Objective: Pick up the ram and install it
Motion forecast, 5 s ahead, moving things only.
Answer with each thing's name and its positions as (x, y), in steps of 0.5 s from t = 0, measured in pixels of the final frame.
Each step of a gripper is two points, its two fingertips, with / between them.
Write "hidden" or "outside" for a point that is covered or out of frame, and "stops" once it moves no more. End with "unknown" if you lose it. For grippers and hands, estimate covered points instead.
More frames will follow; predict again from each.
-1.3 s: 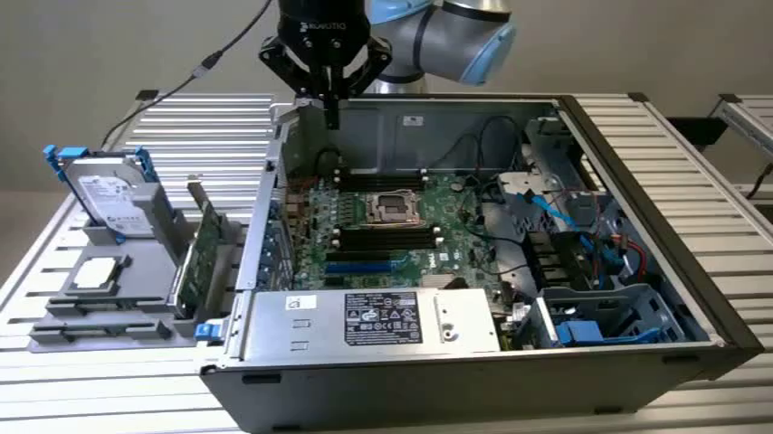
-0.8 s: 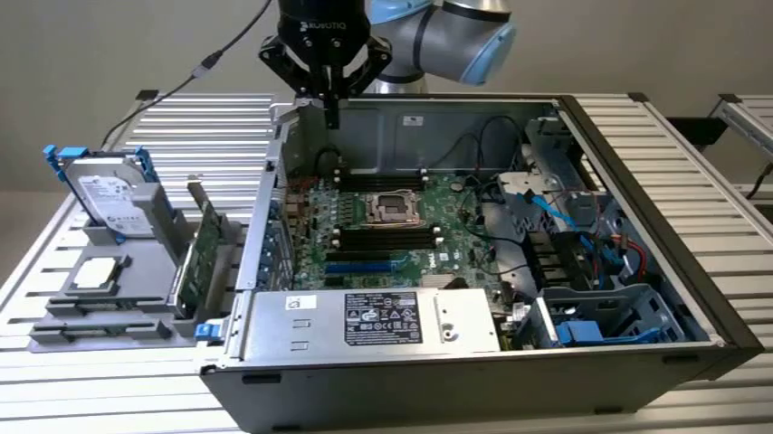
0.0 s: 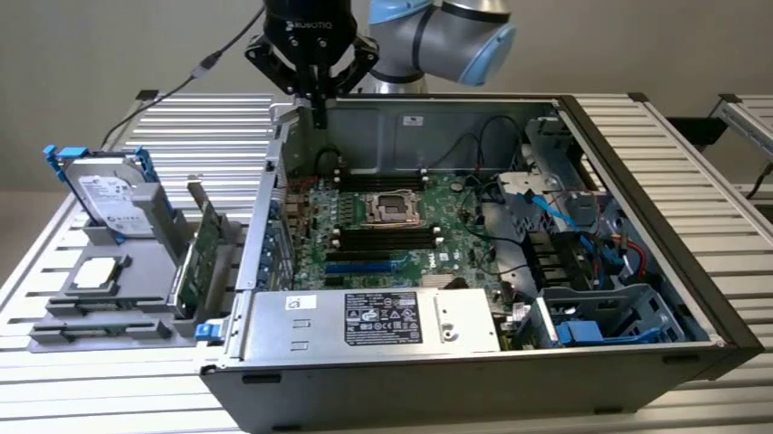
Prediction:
gripper: (321, 124)/(320, 124) (300, 126)/(299, 126) (279, 129)/(279, 128) (258, 131)/(258, 131) (237, 134)/(237, 134) (216, 137)/(215, 137) (194, 143)/(194, 143) (178, 148)/(178, 148) (168, 153)/(168, 153) (158, 159)/(157, 159) (146, 164)/(145, 164)

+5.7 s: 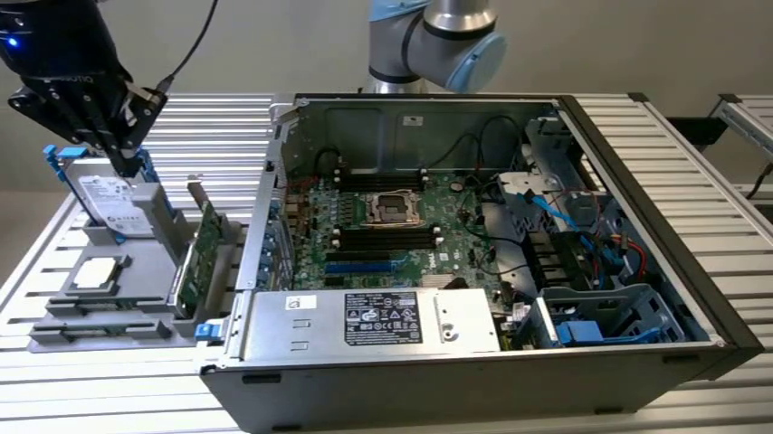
gripper: (130, 173)/(129, 173) (119, 181)/(119, 181) (107, 189)/(107, 189) (95, 198)/(95, 197) (83, 205)/(82, 205) (70, 212)/(69, 212) (61, 216)/(61, 216) stops

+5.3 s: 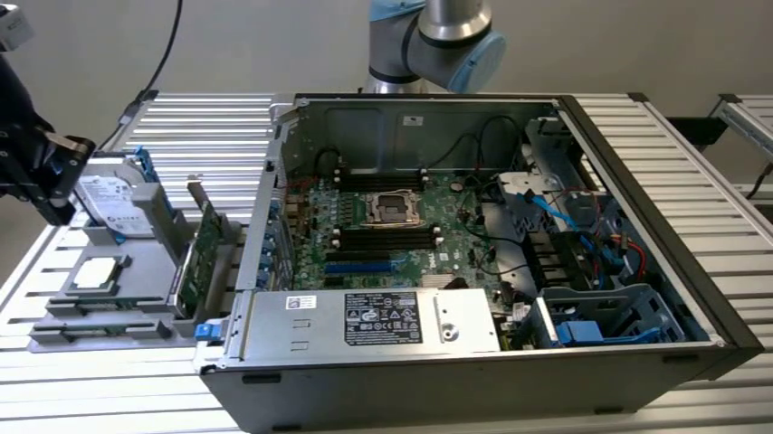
gripper: (63, 221)/(63, 221) (65, 224)/(64, 224) (66, 227)/(65, 227) (66, 230)/(66, 230) (65, 231)/(65, 231) (65, 232)/(64, 232) (64, 233)/(64, 234) (65, 236)/(64, 236) (66, 238)/(65, 238) stops

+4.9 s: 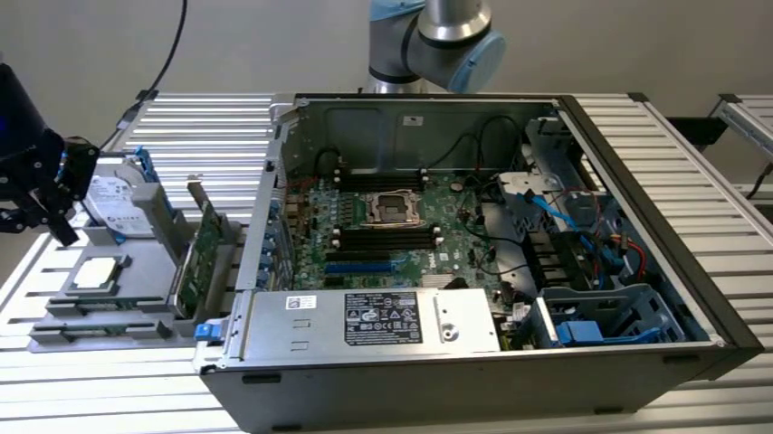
gripper: (66, 242)/(66, 242) (67, 244)/(66, 244) (67, 246)/(67, 246) (67, 248)/(67, 248) (67, 249)/(67, 250) (67, 251)/(67, 251) (68, 250)/(66, 252) (73, 246)/(60, 261) (73, 252)/(60, 267) (74, 258)/(62, 273) (77, 263)/(65, 278)

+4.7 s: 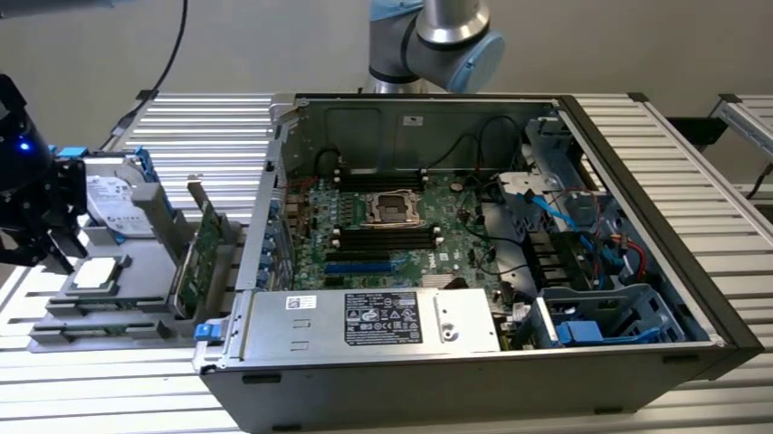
gripper: (75, 260)/(63, 275) (77, 265)/(65, 280) (77, 275)/(66, 291) (78, 285)/(67, 300) (81, 289)/(71, 305) (85, 295)/(76, 311) (90, 300)/(82, 315) (95, 305)/(87, 321) (98, 311)/(91, 327) (102, 317)/(94, 333) (106, 321)/(99, 337)

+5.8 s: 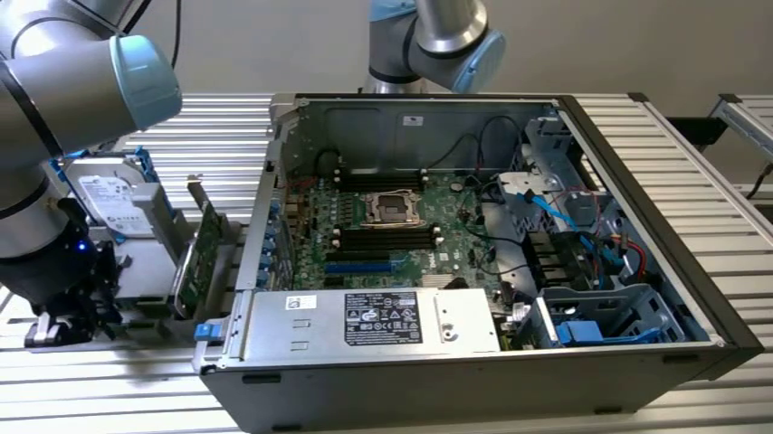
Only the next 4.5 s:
green RAM stick: (99, 330) (99, 330) (99, 330) (98, 329) (92, 325) (87, 321) (80, 315) (70, 305) (62, 295) (53, 285)
gripper: (112, 327)/(105, 342) (109, 333)/(107, 336) (109, 333)/(108, 336) (109, 333)/(108, 336) (109, 333)/(108, 336) (103, 327)/(102, 330) (93, 317)/(92, 320) (83, 307)/(82, 310) (76, 296)/(75, 299) (68, 284)/(66, 287)

